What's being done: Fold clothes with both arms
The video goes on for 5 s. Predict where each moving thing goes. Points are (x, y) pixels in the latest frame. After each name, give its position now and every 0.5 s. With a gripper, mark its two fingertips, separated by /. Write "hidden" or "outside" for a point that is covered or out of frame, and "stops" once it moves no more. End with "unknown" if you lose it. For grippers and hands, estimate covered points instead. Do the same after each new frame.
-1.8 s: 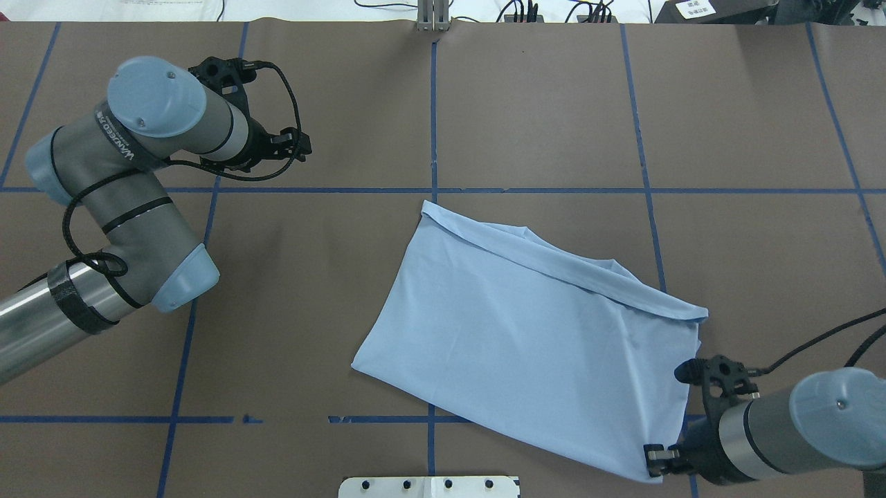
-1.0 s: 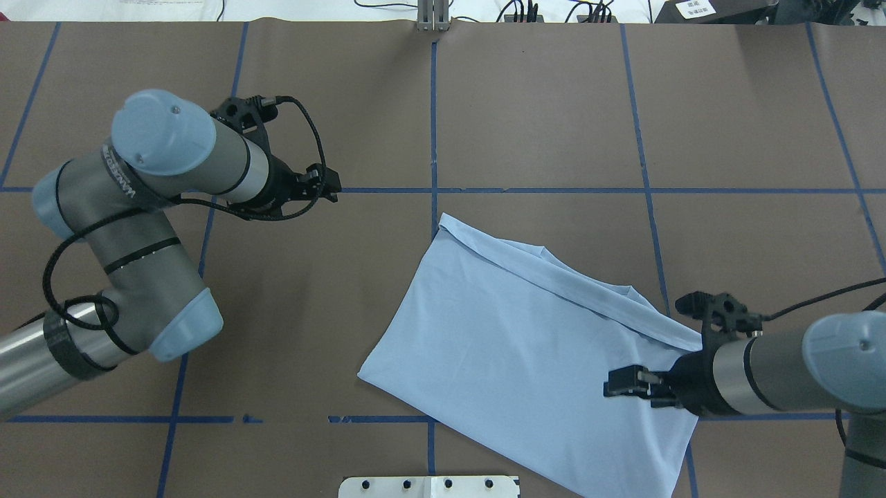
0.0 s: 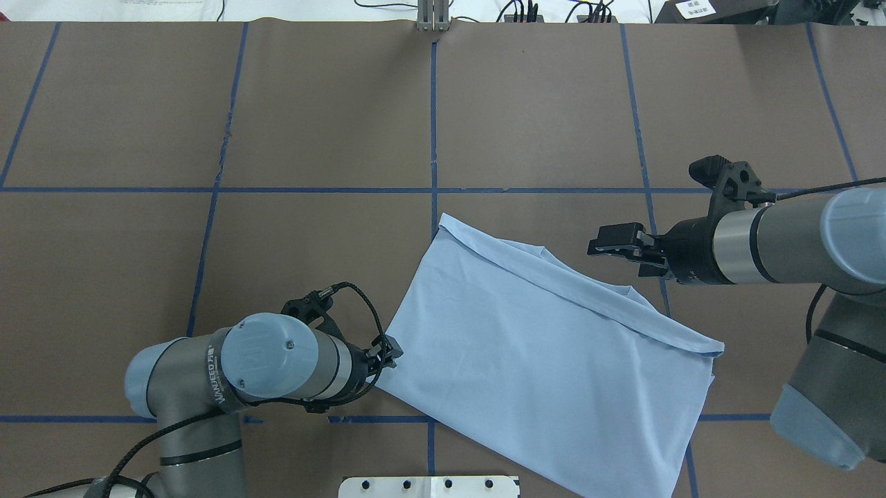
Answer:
light blue shirt: (545, 361) (545, 361) (545, 361) (545, 361) (515, 335) (485, 308) (455, 281) (447, 261) (442, 248) stops
robot's left gripper: (349, 391)/(391, 361) (351, 395)/(391, 367) (358, 391)/(392, 368) (374, 377)/(379, 374) (366, 333)/(367, 333) (344, 242)/(344, 242) (345, 165)/(345, 165) (374, 123)/(374, 123) (362, 108)/(370, 105) (305, 110)/(348, 96) (274, 121)/(324, 110)
robot's right gripper: (590, 249)/(637, 269) (591, 247)/(637, 267) (590, 247)/(637, 267) (591, 247)/(638, 266) (593, 246)/(640, 266) (595, 247)/(641, 267) (595, 248)/(641, 267) (595, 249)/(641, 268) (586, 248)/(633, 267) (551, 255)/(603, 267) (494, 295)/(549, 291)

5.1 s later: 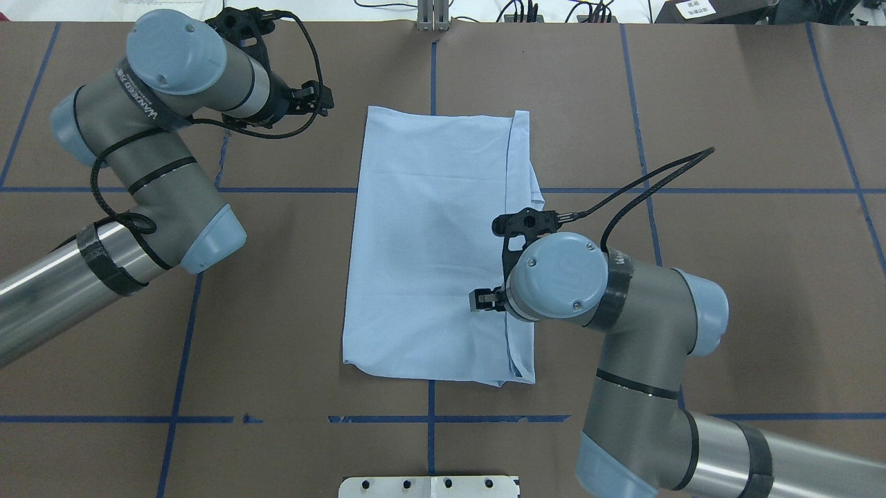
robot's left gripper: (272, 122)/(323, 111) (274, 134)/(325, 124) (276, 141)/(326, 132) stops
robot's right gripper: (491, 303)/(546, 299) (500, 354)/(552, 342) (510, 363)/(562, 350) (517, 363)/(569, 349) (536, 348)/(588, 334) (555, 338)/(608, 324) (529, 313)/(581, 298) (514, 312)/(564, 297) (519, 319)/(569, 305) (546, 307)/(595, 294) (588, 288)/(640, 274)

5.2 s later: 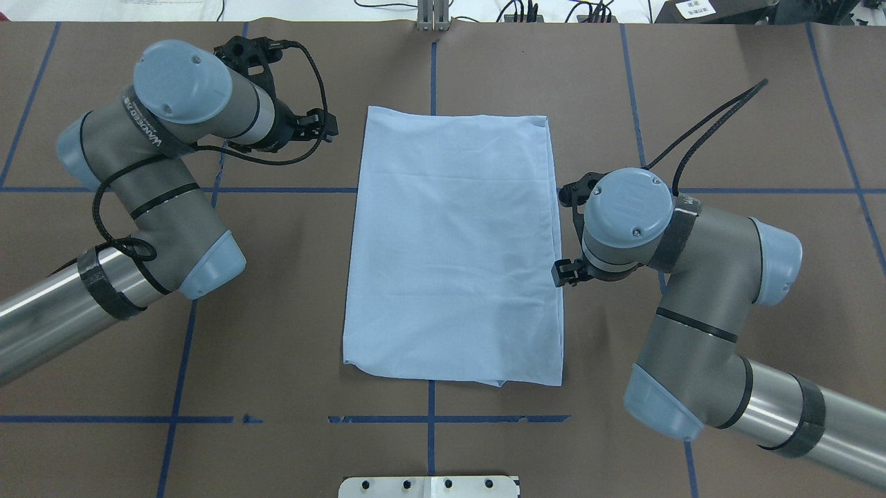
robot's left gripper: (278, 148)/(328, 139) (290, 224)/(335, 206) (312, 326)/(357, 295) (326, 370)/(370, 338) (329, 369)/(369, 341) (339, 365)/(371, 343) (353, 353)/(359, 349) (353, 354)/(355, 353) (361, 364)/(363, 362) stops
robot's right gripper: (575, 281)/(629, 267) (543, 275)/(600, 264) (525, 280)/(583, 274) (522, 277)/(577, 275) (521, 277)/(577, 275) (522, 275)/(578, 274) (523, 275)/(578, 273) (523, 276)/(579, 277) (505, 304)/(560, 315) (496, 348)/(548, 368) (500, 376)/(550, 400)

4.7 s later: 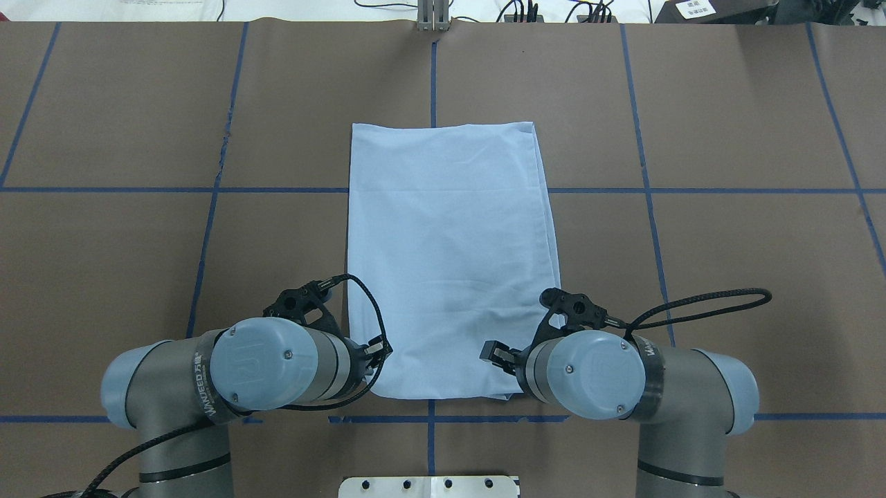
light blue shirt: (451, 264) (451, 264) (451, 264) (451, 264) (451, 264) (451, 265) (451, 267) (449, 272) (430, 309) (423, 300) (422, 281)
robot's left gripper: (365, 368)/(367, 367) (366, 369)/(368, 367) (363, 369)/(365, 368) (363, 369)/(365, 367) (364, 369)/(366, 368) (365, 369)/(367, 368) (365, 370)/(367, 369) (367, 378)/(369, 377) (359, 442)/(362, 440) (350, 418)/(353, 417) (334, 335)/(336, 334)
robot's right gripper: (498, 359)/(549, 381) (500, 378)/(550, 403) (499, 379)/(549, 403) (499, 380)/(548, 403) (501, 382)/(546, 403) (509, 386)/(533, 397) (510, 377)/(511, 378) (504, 369)/(506, 370) (502, 398)/(503, 399) (486, 363)/(488, 364) (472, 278)/(473, 278)

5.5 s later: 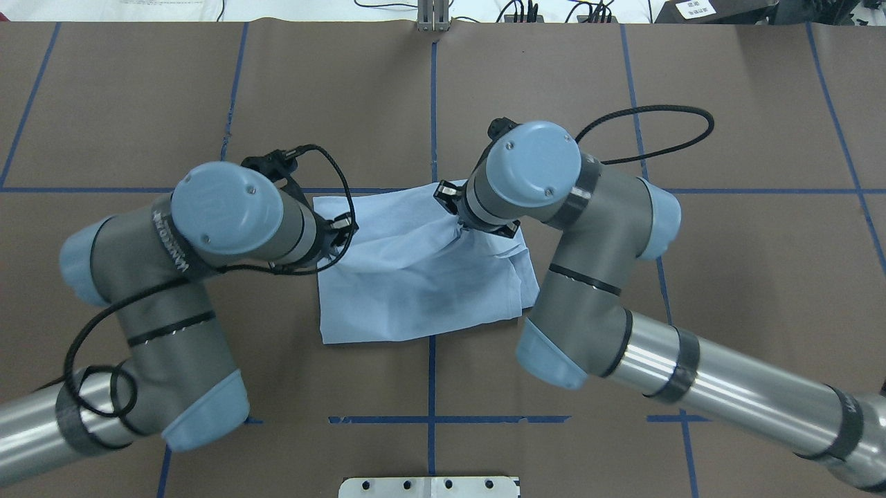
light blue shirt: (422, 261) (425, 244) stops
robot's left gripper: (329, 250)/(331, 249) (284, 169)/(302, 162) (263, 162)/(309, 147) (262, 160)/(311, 147) (264, 159)/(313, 146) (267, 161)/(316, 147) (269, 161)/(319, 147) (271, 160)/(321, 146) (267, 162)/(316, 148) (191, 136)/(244, 128) (14, 74)/(75, 84)
robot's right gripper: (463, 219)/(464, 220) (468, 146)/(482, 152) (448, 119)/(494, 136) (455, 170)/(503, 175) (475, 186)/(523, 180) (477, 187)/(525, 180) (478, 190)/(525, 184) (494, 188)/(540, 180) (522, 165)/(568, 153) (580, 131)/(630, 116) (737, 92)/(790, 78)

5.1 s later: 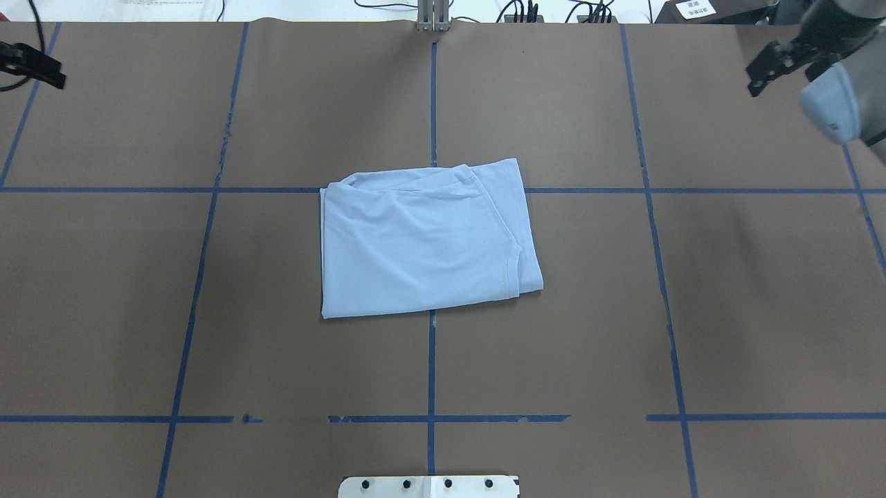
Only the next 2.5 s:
robot's left gripper: outside/(49, 83) outside outside outside stops
robot's right gripper: (762, 93)/(815, 79) outside outside outside outside outside

